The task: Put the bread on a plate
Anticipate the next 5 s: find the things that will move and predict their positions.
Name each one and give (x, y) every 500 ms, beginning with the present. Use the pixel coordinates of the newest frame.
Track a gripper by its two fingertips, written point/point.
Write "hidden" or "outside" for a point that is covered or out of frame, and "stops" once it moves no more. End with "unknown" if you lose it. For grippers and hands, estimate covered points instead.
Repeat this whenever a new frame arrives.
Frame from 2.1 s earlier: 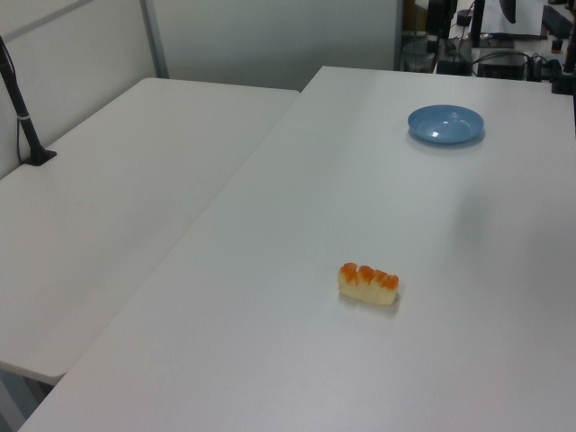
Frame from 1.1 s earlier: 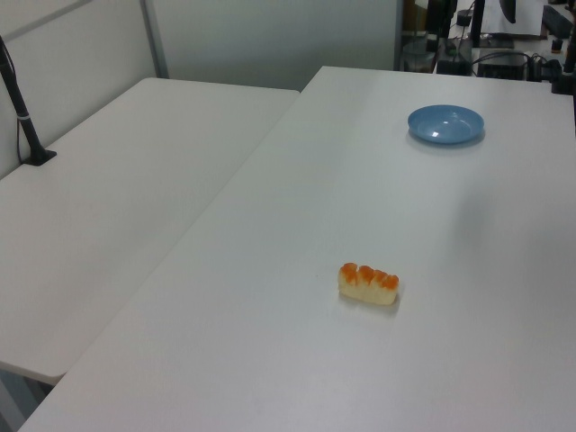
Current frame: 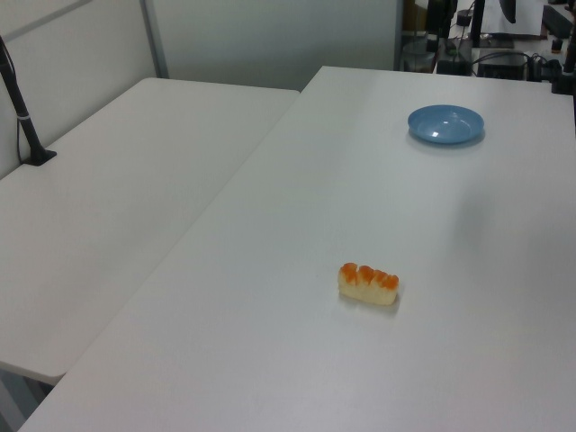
gripper: (442, 38)/(431, 51) (442, 38)/(431, 52) (442, 39)/(430, 53) (438, 44)/(428, 58) (436, 54)/(426, 69) (423, 95)/(417, 112) (408, 146)/(401, 162) (398, 193)/(388, 213) (388, 230)/(372, 254) (386, 254)/(370, 281) (384, 260)/(368, 288)

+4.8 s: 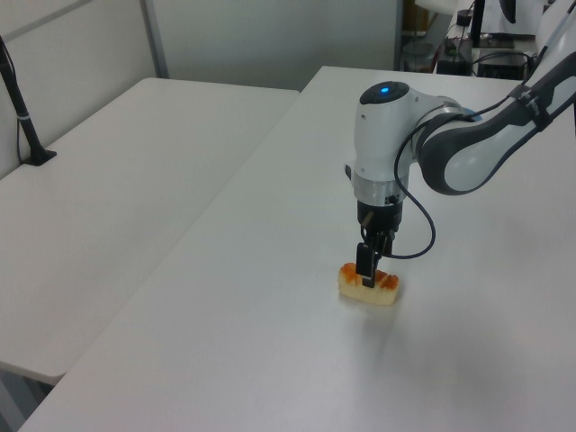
bread roll with orange top: (368, 284) (367, 280) (358, 245) (369, 138) (403, 81) (432, 59) (436, 86) (437, 112) (438, 122) stops
gripper: (384, 257)/(368, 285) (380, 269)/(371, 289) (365, 249)/(362, 255) (375, 135)/(370, 139) (413, 72)/(409, 75) (441, 51)/(438, 54) (443, 87)/(440, 90) (443, 113)/(440, 115) (451, 110)/(438, 120) (455, 85)/(437, 98) (460, 29)/(441, 41)

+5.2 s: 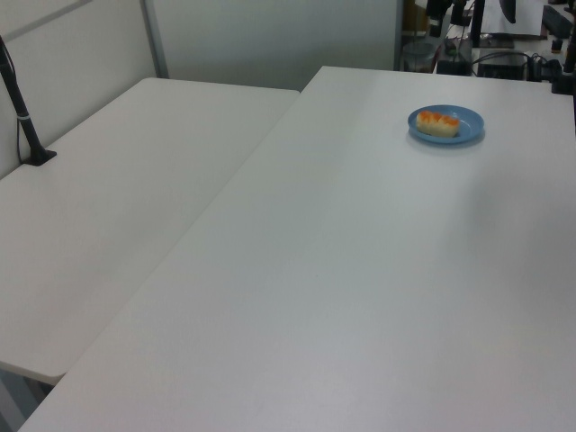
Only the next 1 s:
gripper: (454, 24)/(435, 37) (441, 38)/(425, 53) (431, 49)/(420, 65)

